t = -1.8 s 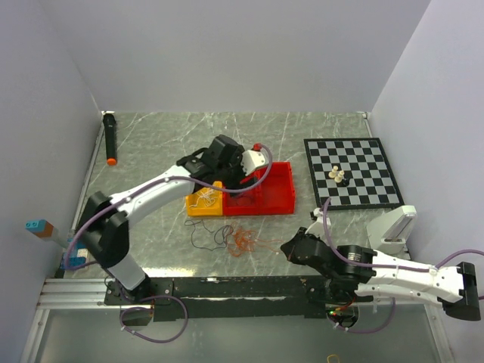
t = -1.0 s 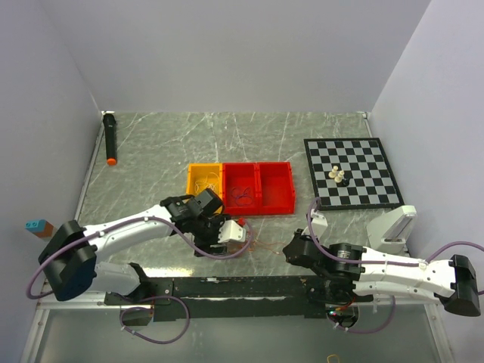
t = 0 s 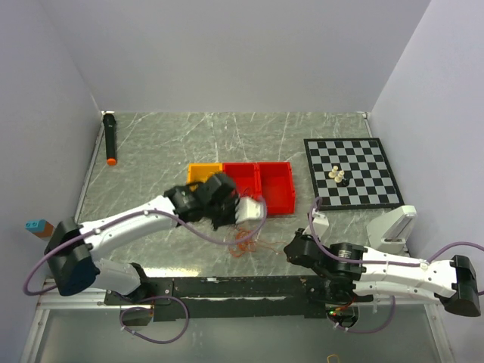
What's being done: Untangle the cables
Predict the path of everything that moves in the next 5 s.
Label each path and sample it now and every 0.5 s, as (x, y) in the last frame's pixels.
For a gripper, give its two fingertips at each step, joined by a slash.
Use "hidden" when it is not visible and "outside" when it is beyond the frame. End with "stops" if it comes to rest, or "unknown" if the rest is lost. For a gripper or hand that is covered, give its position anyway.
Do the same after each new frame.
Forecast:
thin dark purple cable: hidden hidden (248, 132) (258, 151) (255, 163) (251, 174) (243, 187) (241, 195) stops
thin orange cable: (244, 239) (250, 227) (245, 237) stops
robot's left gripper: (234, 221)/(234, 221) (244, 163)/(244, 163) (238, 116)/(238, 116) (252, 141)/(252, 141) (253, 147)/(253, 147) (255, 153)/(255, 153) (254, 159)/(254, 159) (235, 169)/(235, 169) (242, 178)/(249, 188) (242, 189)/(249, 210) (238, 232)/(233, 248)
robot's right gripper: (286, 249)/(286, 249) (285, 256)/(285, 256) (285, 261)/(285, 261) (282, 261)/(282, 261) (286, 260)/(286, 260) (287, 259)/(287, 259) stops

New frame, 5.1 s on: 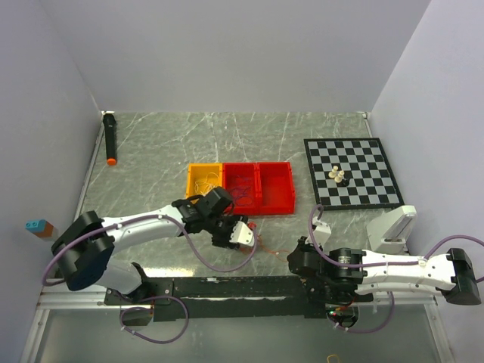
thin orange cable: (245, 237) (245, 237) (249, 237) (262, 186) (259, 150) (269, 167) (280, 183) (277, 184) stops
thin orange cable: (255, 245) (256, 246) (257, 246) (258, 246) (258, 252) (270, 245) (280, 228) (297, 217) (292, 207) (279, 175) (276, 174)
robot's left gripper: (240, 232)/(236, 246) (245, 233)/(242, 240) (245, 230)/(245, 230) (255, 174)/(255, 174) (241, 114)/(241, 114) (278, 145)/(278, 145) (289, 156)/(289, 156) (285, 157)/(289, 165) (238, 97)/(259, 112) (178, 88)/(204, 96) (170, 104)/(195, 109)
robot's right gripper: (290, 258)/(290, 258) (290, 257)/(290, 257) (290, 258)/(290, 258) (288, 263)/(288, 263) (287, 262)/(287, 262) (293, 227)/(293, 227) (304, 215)/(304, 215) (314, 206)/(314, 206) (305, 189)/(305, 189) (289, 152)/(289, 152) (289, 146)/(289, 146)

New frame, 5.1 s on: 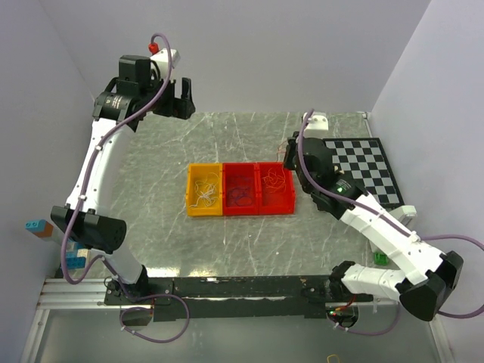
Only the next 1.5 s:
thin orange cable: (276, 174) (276, 184) stops
robot's left gripper: (170, 103)/(195, 109) (164, 104)/(189, 108) (163, 118)/(188, 122) (158, 123)/(183, 127)
robot's right gripper: (289, 146)/(289, 146) (282, 174)/(282, 174) (275, 185)/(278, 185) (266, 173)/(291, 174)

